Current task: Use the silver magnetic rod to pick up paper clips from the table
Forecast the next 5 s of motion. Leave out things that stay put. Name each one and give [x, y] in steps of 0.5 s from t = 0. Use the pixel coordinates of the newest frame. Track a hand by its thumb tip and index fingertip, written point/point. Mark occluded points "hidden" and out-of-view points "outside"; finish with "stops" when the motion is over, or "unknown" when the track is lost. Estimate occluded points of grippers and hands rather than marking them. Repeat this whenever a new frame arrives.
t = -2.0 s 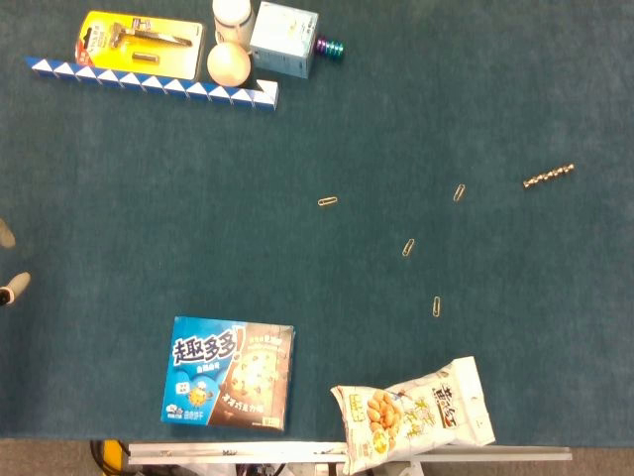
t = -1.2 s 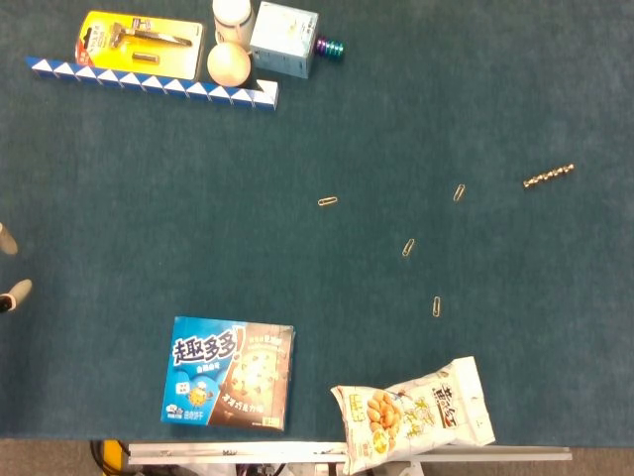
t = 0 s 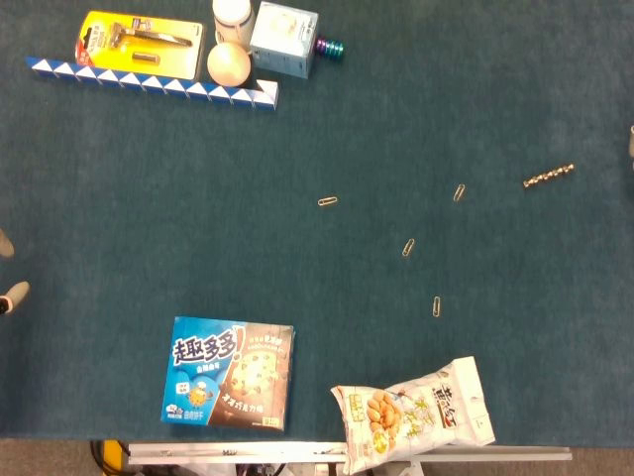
right robot hand: [632, 167]/[631, 152] [618, 187]/[610, 114] [604, 185]/[598, 134] [594, 182]/[588, 146] [579, 180]/[574, 152] [571, 178]/[566, 155] [570, 178]/[566, 159] [565, 176]/[562, 159] stops

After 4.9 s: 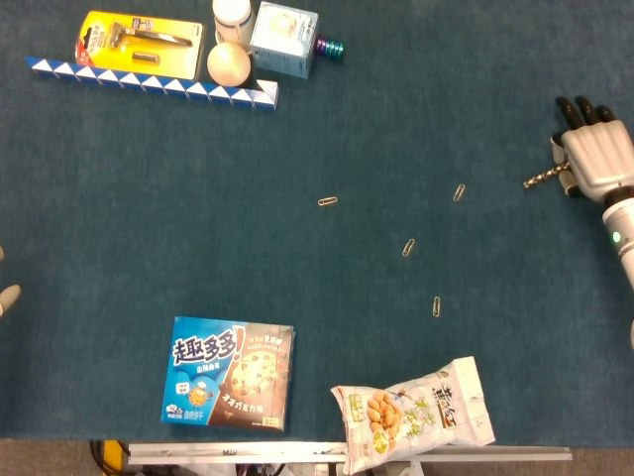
silver magnetic rod: [548, 176] [544, 178] [533, 181] [511, 180] [482, 175] [464, 178] [443, 188] [418, 204] [407, 219] [416, 226] [415, 228]
metal paper clip: [459, 192] [459, 192] [459, 192] [459, 192] [460, 193] [457, 195] [438, 204] [415, 220] [405, 235] [414, 242] [414, 245]
left robot hand: [18, 288]/[1, 257] [19, 288]/[2, 257] [16, 288]/[1, 257] [12, 288]/[0, 257] [7, 288]/[0, 257] [2, 290]/[0, 258] [0, 290]/[0, 258] outside outside outside outside
right robot hand: [562, 173]/[560, 162] [559, 172]/[555, 161] [544, 173]/[540, 163] [521, 171]/[516, 161] [490, 166]/[484, 156] [469, 168]/[463, 158] [446, 177]/[439, 169] [420, 194]/[411, 186] [409, 210]/[400, 202] [418, 217]/[409, 209] [416, 220]/[407, 212]

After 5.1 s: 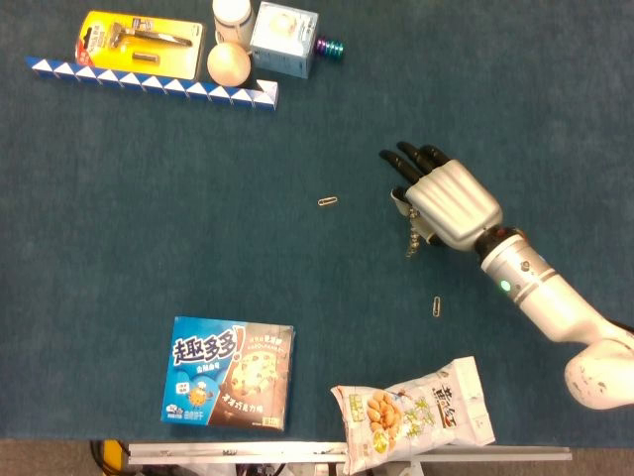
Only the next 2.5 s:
silver magnetic rod: [414, 228] [429, 214] [495, 197] [543, 205] [543, 222] [517, 198]
metal paper clip: [413, 245] [426, 231] [491, 213] [536, 222] [538, 234] [543, 205]
metal paper clip: [411, 251] [424, 235] [486, 217] [531, 227] [536, 237] [542, 206]
right robot hand: [415, 220]/[406, 212] [431, 205]/[422, 197] [499, 189]/[491, 179] [547, 199]/[541, 189] [556, 216]/[542, 191] [582, 221]/[560, 165]

